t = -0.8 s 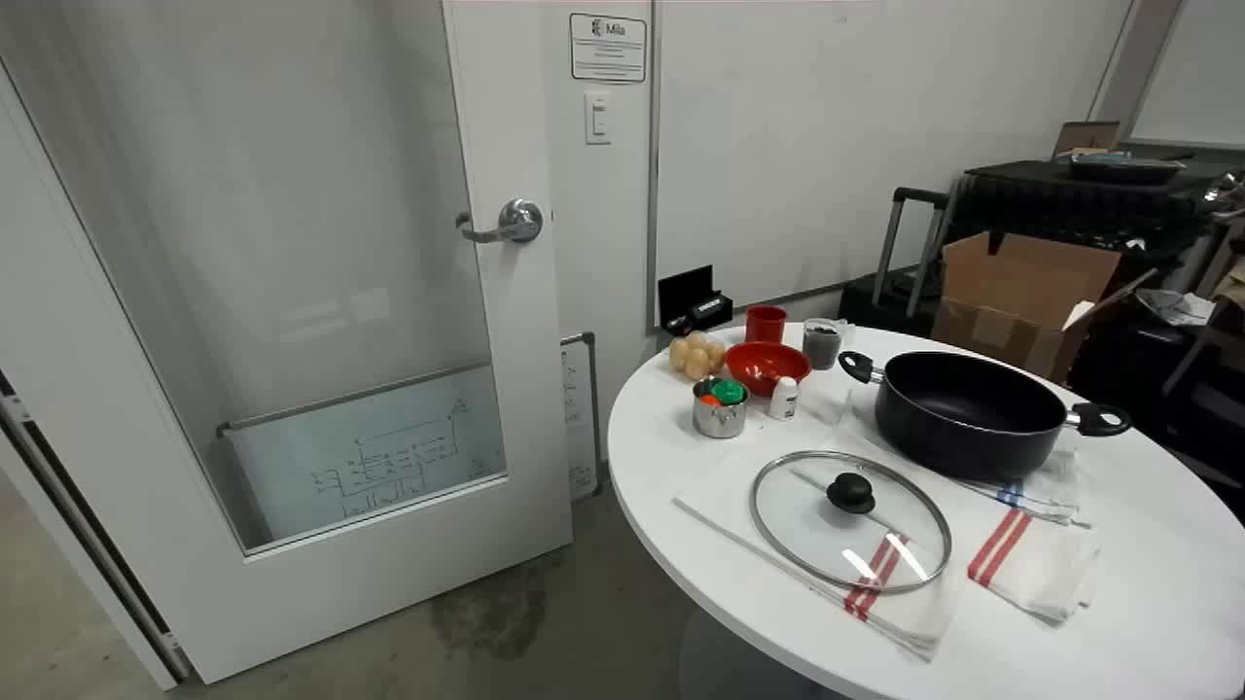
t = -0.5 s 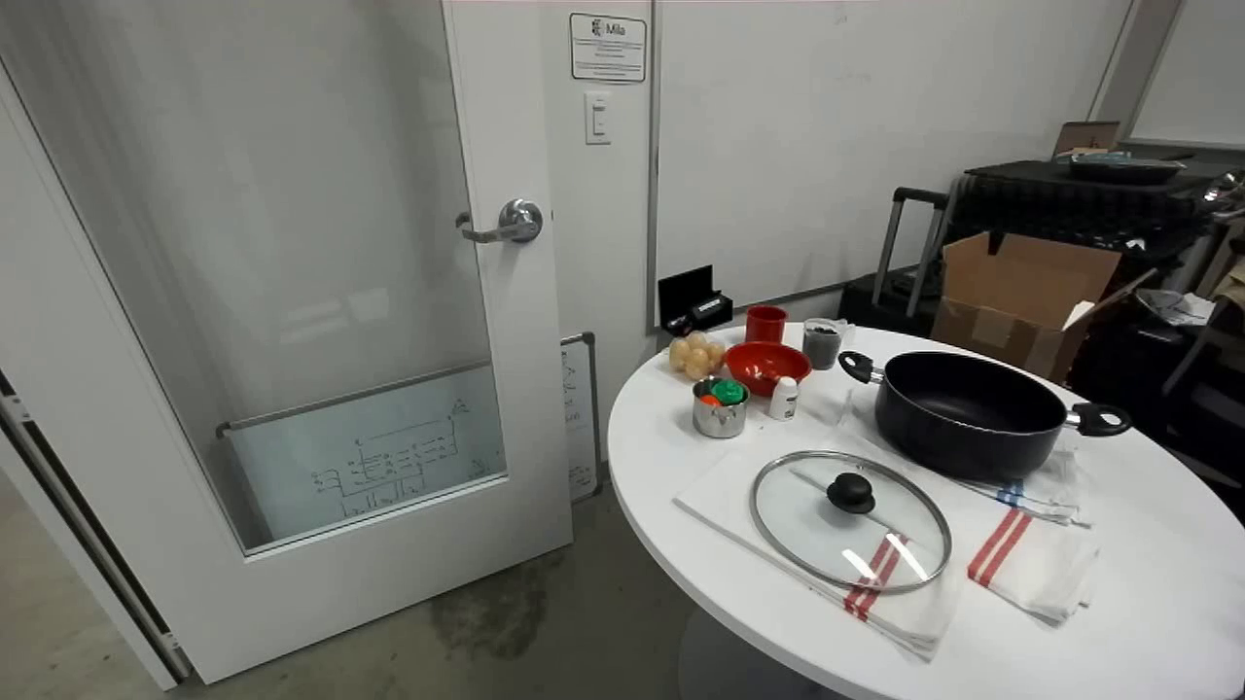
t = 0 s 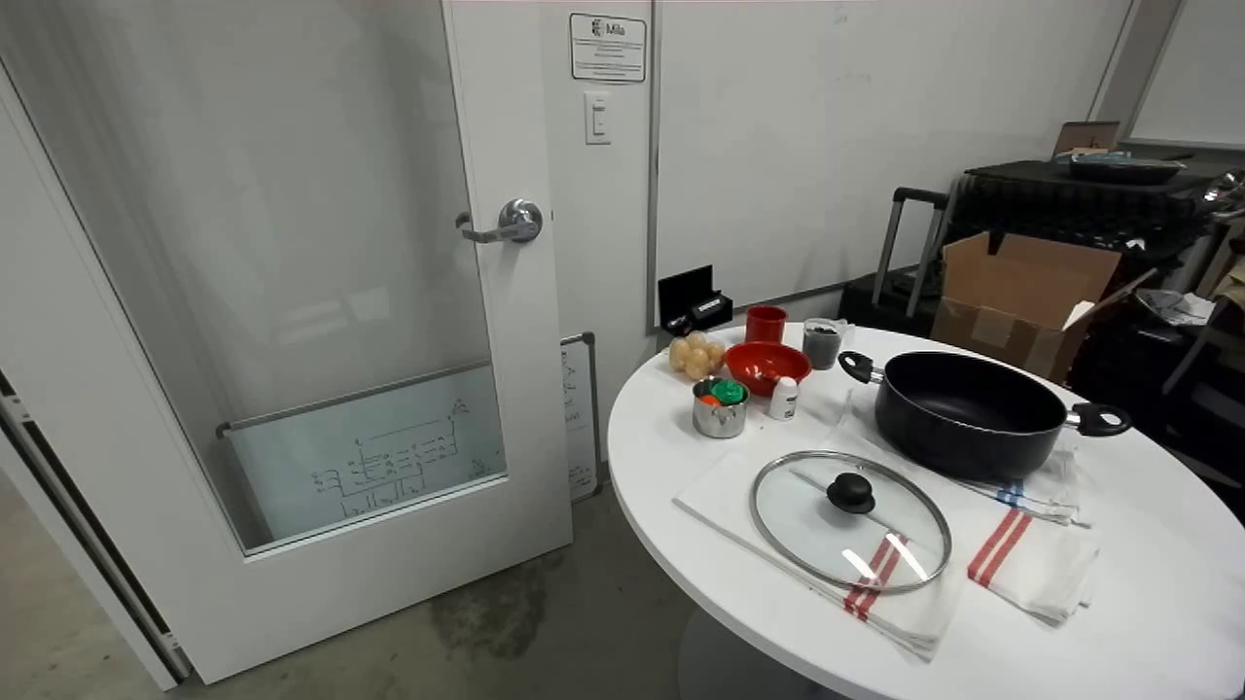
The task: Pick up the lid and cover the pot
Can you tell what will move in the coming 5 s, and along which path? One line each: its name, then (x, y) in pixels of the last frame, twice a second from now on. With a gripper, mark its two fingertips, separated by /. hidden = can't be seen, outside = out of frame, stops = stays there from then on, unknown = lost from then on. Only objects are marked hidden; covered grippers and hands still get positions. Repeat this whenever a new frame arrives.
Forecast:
glass lid with black knob: (850, 519) (850, 519) (850, 519) (850, 519) (850, 519) (850, 519) (850, 519) (851, 518) (852, 516) (854, 511) (865, 489)
gripper: outside outside outside (1083, 401)/(1080, 445) (983, 439)/(968, 484) (913, 450)/(892, 491) (884, 459)/(860, 498) (871, 468)/(847, 505) (861, 481)/(848, 501) (862, 479)/(848, 499) (872, 456)/(858, 475)

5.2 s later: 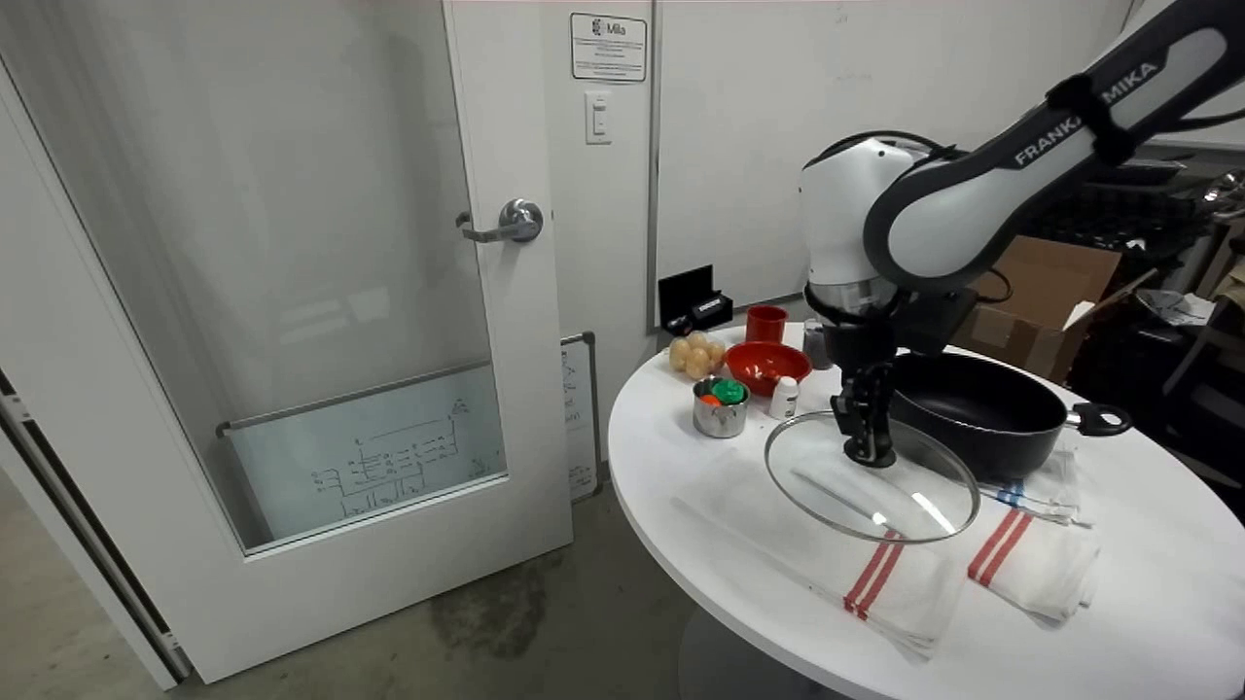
glass lid with black knob: (871, 474) (897, 427) (930, 386) (962, 362) (980, 362) (985, 367) (982, 372) (982, 375) (982, 381) stops
gripper: (880, 438)/(866, 458) (906, 388)/(891, 406) (940, 348)/(923, 364) (975, 328)/(955, 341) (997, 330)/(974, 342) (998, 343)/(973, 351) (996, 349)/(969, 355) (999, 352)/(972, 358) (1001, 357)/(973, 362) stops

